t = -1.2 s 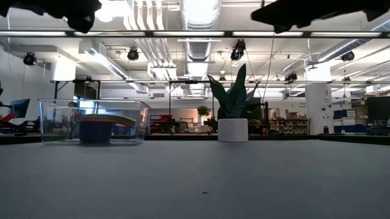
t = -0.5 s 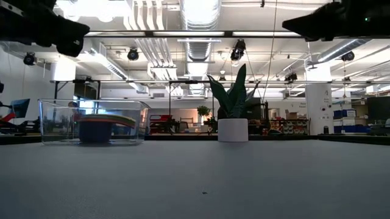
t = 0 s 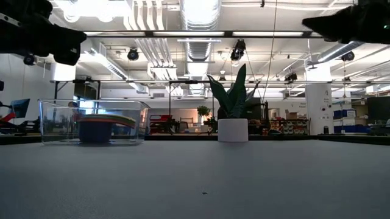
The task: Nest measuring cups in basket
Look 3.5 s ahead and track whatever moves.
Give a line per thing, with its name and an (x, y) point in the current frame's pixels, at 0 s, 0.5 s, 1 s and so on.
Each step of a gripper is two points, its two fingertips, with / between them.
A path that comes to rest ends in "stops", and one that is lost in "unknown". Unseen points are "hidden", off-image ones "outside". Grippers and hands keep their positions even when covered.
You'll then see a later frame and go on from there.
left gripper: (87, 38)/(86, 35) (85, 39)/(85, 36) (85, 43)/(84, 40) (85, 45)/(85, 42) stops
right gripper: (302, 23)/(303, 19) (309, 22)/(311, 19) (308, 28)/(310, 24) (308, 33)/(309, 29) (307, 38)/(309, 34) stops

